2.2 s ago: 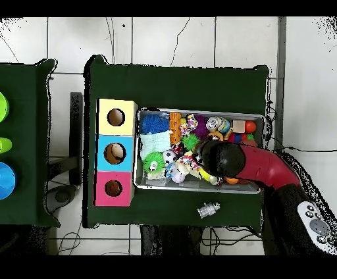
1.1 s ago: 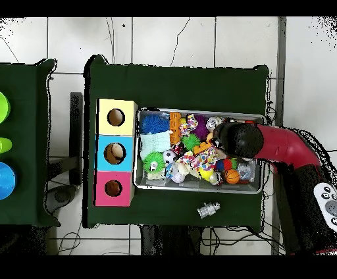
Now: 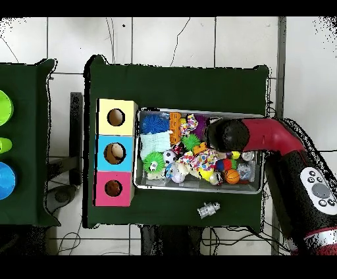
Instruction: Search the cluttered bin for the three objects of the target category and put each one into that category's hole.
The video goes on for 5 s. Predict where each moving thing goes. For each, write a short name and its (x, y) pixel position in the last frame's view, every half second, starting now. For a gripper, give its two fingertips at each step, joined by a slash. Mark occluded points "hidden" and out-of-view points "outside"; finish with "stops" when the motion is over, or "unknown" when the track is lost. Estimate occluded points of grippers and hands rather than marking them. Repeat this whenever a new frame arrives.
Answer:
long orange building block: (206, 146) (206, 147) hidden hidden hidden hidden hidden hidden hidden hidden (215, 147)
yellow ball: (206, 173) (206, 173) (206, 173) (206, 174) (205, 177) (200, 178) stops
gripper: (209, 137)/(208, 127) (201, 150)/(200, 140) (200, 154)/(198, 144) (201, 155)/(199, 145) (203, 155)/(201, 146) (200, 159)/(198, 149) (186, 168)/(183, 158) (181, 174)/(178, 164) (183, 171)/(181, 161) (186, 153)/(185, 143) (188, 159)/(188, 148)

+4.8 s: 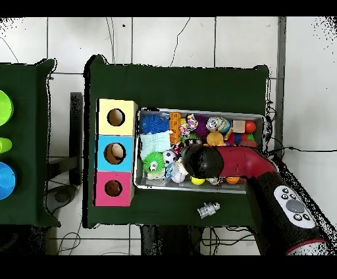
polka-dot crumpled wrapper: (201, 163) hidden hidden hidden hidden hidden hidden (214, 158) (215, 156) (215, 154) (216, 153)
gripper: (188, 156)/(188, 146) (192, 168)/(191, 158) (194, 170)/(194, 169) (198, 167)/(198, 167) (207, 165)/(207, 165) (218, 159)/(218, 159) (230, 155)/(230, 155) (235, 149)/(235, 149) (233, 156)/(235, 146) (217, 154)/(219, 144) (192, 155)/(193, 145)

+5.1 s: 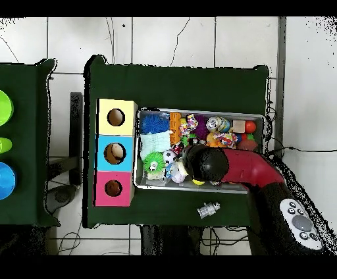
white baseball: (178, 176) (178, 176) hidden (178, 176) (178, 176) (178, 176) (176, 176) (174, 175) (169, 172) (161, 168) (156, 165)
cream cloth: (172, 170) (172, 170) (172, 170) (172, 170) (172, 170) (172, 170) (171, 169) (169, 169) (166, 168) (161, 168) (157, 168)
crushed bottle with blue label: (170, 171) (170, 171) (170, 171) (170, 171) (170, 171) (170, 171) (169, 171) (166, 170) (163, 169) (157, 168) (153, 167)
green spiky toy with face: (154, 163) (154, 163) (154, 163) (154, 163) (154, 163) (154, 163) (153, 163) (152, 162) (150, 161) (148, 159) (147, 158)
small soccer ball: (169, 157) (169, 157) (169, 157) (169, 157) (169, 157) (169, 157) (169, 157) (168, 156) (167, 155) (164, 152) (162, 151)
gripper: (190, 156)/(191, 145) (178, 160)/(179, 150) (182, 174)/(183, 164) (189, 182)/(191, 173) (194, 180)/(196, 171) (192, 179)/(195, 170) (184, 180)/(188, 172) (179, 180)/(183, 171) (172, 179)/(176, 170) (163, 174)/(166, 168) (156, 171)/(158, 168)

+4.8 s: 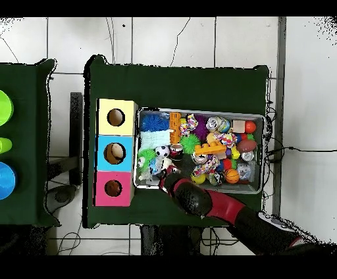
white baseball: (157, 166) (156, 165) (157, 167) (158, 171) (162, 174) stops
cream cloth: (158, 168) (157, 168) (158, 168) (160, 169) (162, 169) (163, 168) stops
crushed bottle with blue label: (153, 167) (153, 167) (155, 168) (159, 170) (169, 172) (176, 174) (177, 175) (177, 175) (177, 175) (177, 175) hidden
gripper: (158, 172)/(160, 169) (156, 171)/(158, 168) (159, 174)/(160, 171) (164, 173)/(164, 173) (178, 168)/(178, 168) (189, 163)/(189, 163) (190, 163)/(190, 163) (191, 152)/(191, 152) (189, 140)/(189, 140) (182, 142)/(182, 142) (170, 160)/(175, 152)

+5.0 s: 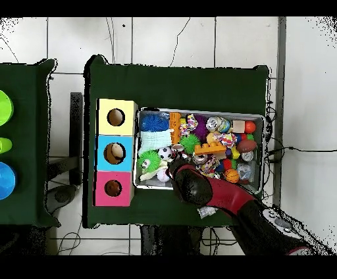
long orange building block: (210, 148) (210, 148) (210, 148) (210, 148) (211, 147) (211, 145) (209, 143) (205, 142) (196, 146) (180, 158) (172, 163)
gripper: (170, 160)/(175, 152) (174, 168)/(177, 159) (188, 160)/(192, 152) (202, 153)/(208, 145) (204, 154)/(210, 146) (203, 150)/(209, 142) (200, 146)/(206, 138) (198, 142)/(200, 139) (192, 145)/(193, 143) (174, 158)/(174, 157) (159, 169)/(159, 168)

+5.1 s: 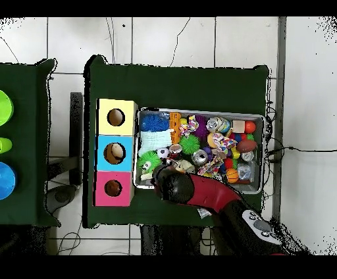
gripper: (159, 168)/(159, 168) (162, 167)/(162, 167) (158, 171)/(163, 162) (154, 169)/(158, 159) (150, 162)/(155, 153) (160, 146)/(166, 138) (175, 139)/(182, 131) (181, 133)/(188, 125) (190, 130)/(197, 122) (195, 135)/(202, 127) (200, 148)/(206, 140)

